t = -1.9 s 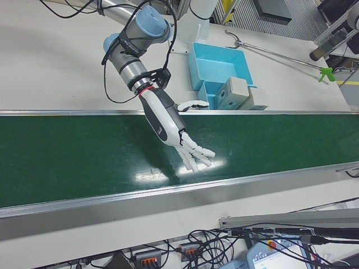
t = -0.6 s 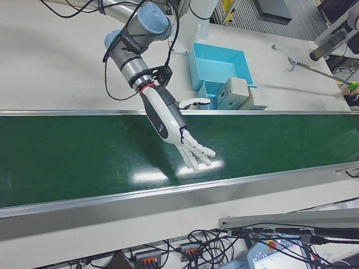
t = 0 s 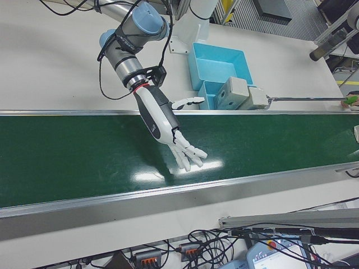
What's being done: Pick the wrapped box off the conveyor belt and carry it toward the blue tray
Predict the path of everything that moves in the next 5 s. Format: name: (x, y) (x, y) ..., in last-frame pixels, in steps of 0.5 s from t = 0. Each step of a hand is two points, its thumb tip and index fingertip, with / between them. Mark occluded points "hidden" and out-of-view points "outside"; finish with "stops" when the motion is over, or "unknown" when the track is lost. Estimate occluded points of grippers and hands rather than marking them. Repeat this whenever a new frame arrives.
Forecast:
large plastic-wrapped white box: (358, 133) (356, 134) (355, 134) (354, 133) (353, 133) (351, 132) (348, 132) (344, 131) (340, 131) (335, 132) (330, 132)
small white box: (252, 100) (318, 73) (324, 69) (315, 72) (306, 75) stops
white box with camera picture: (232, 95) (232, 95) (247, 91) (267, 86) (286, 82) (316, 93) (336, 104) (337, 108) (336, 108) (336, 108) (331, 105)
metal reacher tool with green handle: (307, 100) (342, 79) (344, 77) (339, 79) (333, 82) (335, 70) (322, 59) (286, 54) stops
white five-fingered robot hand: (204, 100)/(207, 156) (203, 98)/(206, 157) (199, 98)/(201, 158) (195, 98)/(196, 159) (191, 98)/(191, 160) (194, 95)/(196, 155) (198, 93)/(203, 152) (201, 93)/(206, 152) stops
human hand: (347, 98)/(342, 103) outside outside outside outside outside outside (341, 92)/(334, 89) (340, 98)/(328, 98) (339, 104)/(323, 106) (335, 98)/(324, 97)

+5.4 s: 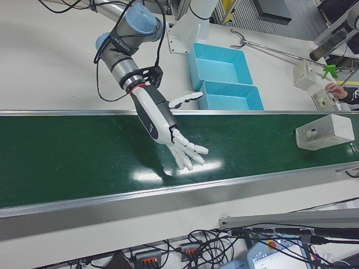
large plastic-wrapped white box: (325, 132) (318, 133) (311, 133) (304, 133) (297, 133) (290, 134) (282, 134) (273, 134) (265, 135) (256, 135) (247, 135)
white box with camera picture: (327, 103) (335, 95) (343, 87) (344, 91) (341, 97) (333, 106) (326, 108) (320, 106) (331, 104) (340, 102) (339, 102)
white five-fingered robot hand: (203, 94)/(208, 151) (201, 96)/(206, 153) (200, 99)/(205, 154) (198, 102)/(201, 157) (197, 104)/(198, 160) (196, 104)/(198, 160) (197, 104)/(199, 160) (198, 104)/(200, 159) (197, 105)/(199, 159) (197, 106)/(198, 159) (196, 108)/(197, 161)
human hand: (332, 94)/(325, 89) (335, 96)/(327, 90) (338, 97)/(329, 91) (337, 99)/(328, 94) (335, 102)/(326, 97) (333, 102)/(325, 100) (335, 105)/(328, 99) (340, 109)/(332, 96) (349, 102)/(341, 93) (356, 98)/(349, 90) (354, 101)/(350, 90)

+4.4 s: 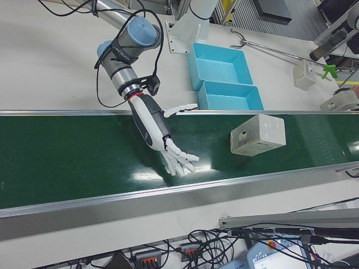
large plastic-wrapped white box: (258, 135) (248, 135) (239, 136) (229, 136) (220, 136) (210, 136) (200, 136) (192, 134) (195, 128) (222, 108) (254, 83)
white box with camera picture: (340, 103) (339, 102) (338, 101) (338, 102) (337, 102) (337, 97) (338, 91) (338, 86) (342, 92) (338, 93) (332, 93)
white five-fingered robot hand: (197, 105)/(199, 159) (196, 108)/(197, 160) (195, 110)/(196, 162) (195, 110)/(196, 162) (195, 111)/(196, 161) (193, 112)/(194, 162) (190, 113)/(192, 163) (189, 113)/(191, 162) (193, 109)/(195, 149) (219, 90)/(222, 127) (251, 67)/(254, 102)
human hand: (356, 97)/(349, 90) (354, 100)/(350, 90) (352, 103)/(351, 90) (343, 99)/(338, 94) (335, 94)/(326, 98) (334, 94)/(325, 97) (336, 95)/(326, 96) (339, 96)/(330, 93) (346, 97)/(342, 85) (346, 97)/(344, 83) (343, 97)/(344, 83)

